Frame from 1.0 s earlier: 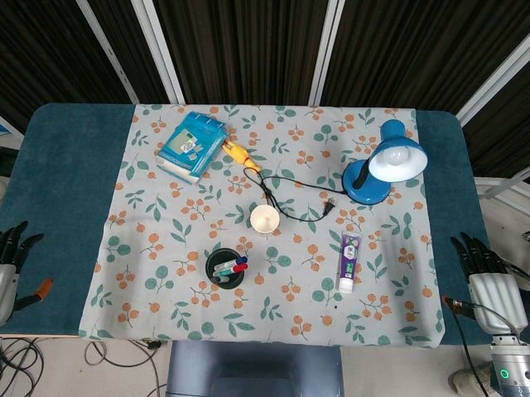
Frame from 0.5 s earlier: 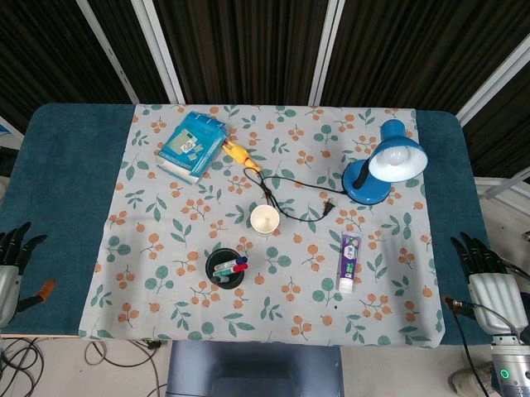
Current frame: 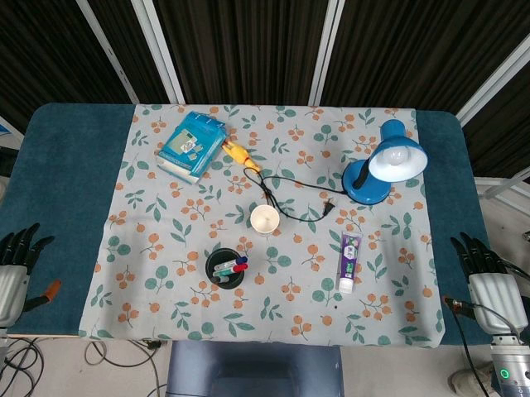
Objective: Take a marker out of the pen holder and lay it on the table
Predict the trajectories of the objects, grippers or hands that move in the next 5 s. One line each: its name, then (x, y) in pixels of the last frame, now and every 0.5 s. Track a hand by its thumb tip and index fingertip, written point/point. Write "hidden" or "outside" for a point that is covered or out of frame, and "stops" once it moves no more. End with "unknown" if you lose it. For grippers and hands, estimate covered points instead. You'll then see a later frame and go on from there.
white marker with black cap: (220, 280) (220, 280) (220, 280) (220, 280) (220, 280) (220, 280) (220, 280) (220, 280) (220, 280) (207, 264) (152, 232)
left robot hand: (59, 281)/(54, 237) (102, 285)/(106, 246) (162, 288)/(175, 258) (191, 284)/(204, 261) (205, 284)/(213, 261) (214, 285)/(220, 270) (216, 285)/(220, 273) (216, 284)/(220, 275) (214, 283)/(218, 276) (195, 270)/(200, 262) (141, 237)/(143, 229)

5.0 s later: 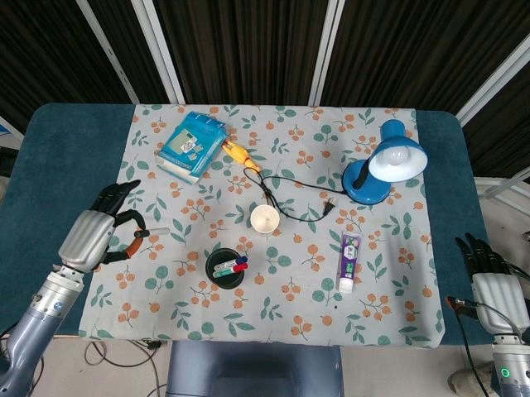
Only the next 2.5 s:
white marker with black cap: (152, 232) (163, 234) (172, 243) (181, 261) stops
left robot hand: (141, 237)/(143, 229) (155, 236)/(157, 228) (174, 236)/(178, 223) (195, 231)/(203, 204) (135, 242)/(140, 209) (80, 264)/(80, 230)

